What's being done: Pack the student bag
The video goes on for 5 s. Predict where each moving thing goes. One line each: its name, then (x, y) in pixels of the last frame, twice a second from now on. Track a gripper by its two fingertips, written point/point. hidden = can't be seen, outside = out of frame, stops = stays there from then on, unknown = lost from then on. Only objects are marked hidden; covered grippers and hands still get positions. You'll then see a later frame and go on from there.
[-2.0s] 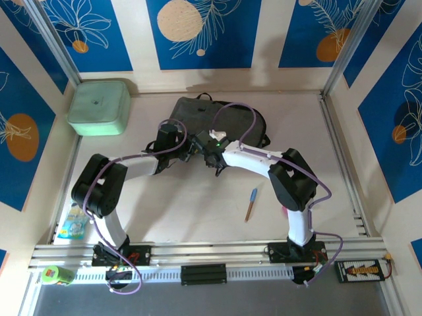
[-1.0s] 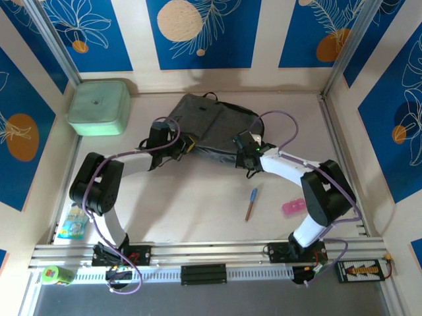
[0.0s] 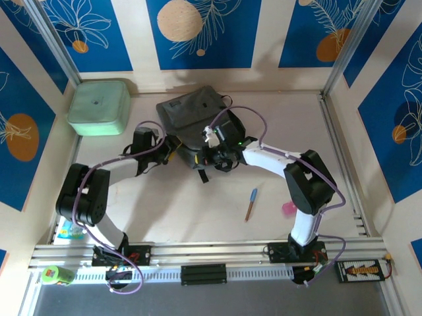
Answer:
robot's left gripper: (174, 152)/(180, 143) (176, 153)/(180, 142) (178, 152)/(185, 140) (187, 148)/(188, 147) (188, 149)/(188, 148) (182, 150)/(187, 144) (179, 161)/(187, 150) (187, 157)/(188, 156) (189, 155)/(190, 155) (190, 153)/(190, 153) (188, 152)/(189, 151)
robot's right gripper: (197, 160)/(198, 160) (192, 164)/(192, 164) (192, 163)/(192, 163) (199, 164)/(200, 164) (221, 162)/(221, 163) (227, 158)/(228, 158) (204, 167)/(204, 167) (215, 165)/(215, 165) (219, 162)/(219, 162) (196, 166)/(197, 166) (213, 161)/(213, 162)

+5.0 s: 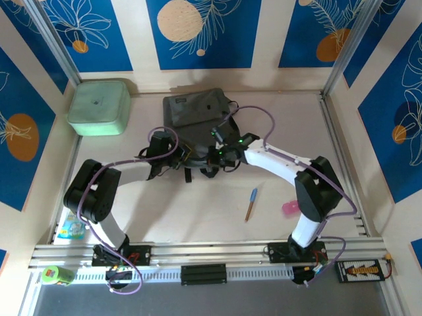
grey backpack: (200, 128) (200, 127) (199, 128) (199, 128) (198, 127) (197, 127) (198, 130) (193, 134) stops
robot's left gripper: (188, 152)/(189, 151) (189, 153)/(189, 152) (186, 153)/(186, 152) (186, 152)/(187, 152) (185, 152)/(186, 151) (184, 149)/(184, 149) (171, 153)/(178, 145) (154, 168)/(163, 157) (166, 164)/(169, 160) (167, 164)/(168, 163) (165, 165)/(166, 164)
robot's right gripper: (212, 162)/(213, 162) (230, 156)/(231, 156) (236, 154)/(237, 154) (227, 155)/(239, 154) (224, 158)/(231, 155) (233, 153)/(233, 153) (224, 157)/(224, 157) (189, 171)/(189, 171) (188, 172)/(189, 172) (206, 168)/(206, 168) (225, 161)/(226, 161)

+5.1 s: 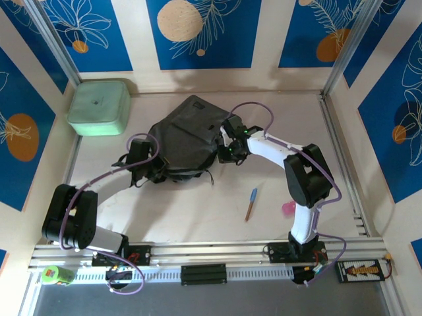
grey backpack: (192, 137) (192, 137) (192, 137) (193, 137) (193, 138) (194, 139) (202, 147) (197, 157) (192, 167) (189, 172) (189, 172)
robot's left gripper: (165, 165)/(166, 164) (165, 165)/(166, 164) (165, 165)/(166, 164) (166, 165)/(167, 164) (167, 165)/(168, 164) (167, 166)/(168, 165) (164, 185)/(174, 180) (182, 144)/(193, 141) (179, 168)/(189, 166) (178, 150)/(189, 149) (204, 145)/(212, 146)
robot's right gripper: (222, 160)/(226, 160) (204, 175)/(215, 173) (208, 174)/(208, 174) (211, 157)/(211, 157) (222, 160)/(222, 160) (232, 152)/(232, 152) (243, 154)/(247, 155) (234, 123)/(245, 128) (221, 140)/(231, 145) (223, 143)/(233, 148) (227, 150)/(237, 156)

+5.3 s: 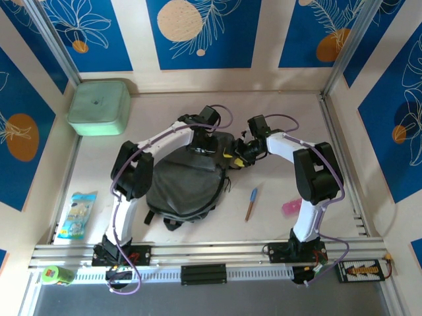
robot's left gripper: (205, 150)/(212, 151) (206, 155)/(212, 156) (209, 154)/(210, 155) (204, 151)/(204, 151) (178, 146)/(178, 146) (182, 141)/(187, 142) (199, 147)/(209, 150) (199, 150)/(205, 152) (202, 151)/(202, 151) (193, 147)/(193, 147) (171, 143)/(172, 143)

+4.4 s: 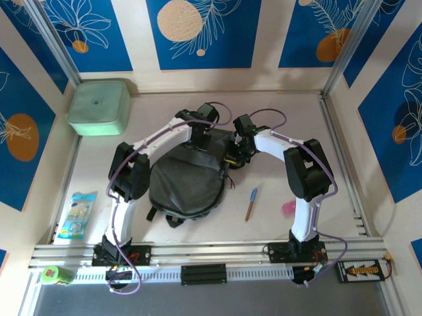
grey backpack: (190, 170) (190, 170) (192, 172) (193, 172) (193, 172) (193, 172) (201, 169) (218, 160) stops
orange pen with blue cap: (251, 205) (251, 205) (251, 205) (251, 205) (251, 205) (252, 205) (251, 183) (238, 167) (234, 170) stops
robot's left gripper: (195, 146)/(195, 146) (175, 143)/(176, 144) (163, 153)/(163, 153) (149, 151)/(165, 151) (157, 169)/(178, 167) (165, 172)/(186, 169) (182, 184)/(201, 178) (210, 177)/(227, 171) (190, 145)/(205, 143) (195, 150)/(204, 149) (198, 150)/(198, 150)
robot's right gripper: (229, 160)/(230, 160) (230, 160)/(230, 160) (224, 148)/(224, 148) (237, 145)/(248, 148) (247, 205)/(258, 207) (251, 210)/(253, 211) (253, 182)/(253, 182) (237, 174)/(237, 174) (233, 176)/(233, 177) stops

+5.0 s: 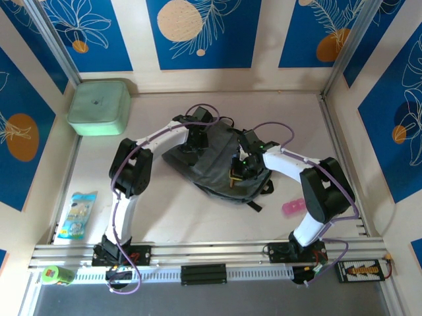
orange pen with blue cap: (233, 171) (215, 154) (212, 169) (212, 172) (210, 169) (209, 163) (206, 154) (203, 152) stops
robot's right gripper: (234, 176)/(234, 177) (217, 161)/(217, 161) (215, 177)/(215, 177) (213, 177)/(213, 177) (212, 172)/(212, 172) (210, 168)/(210, 168) (210, 157)/(210, 157) (210, 157)/(217, 158) (212, 161)/(214, 161) (218, 144)/(219, 144) (220, 153)/(220, 153)

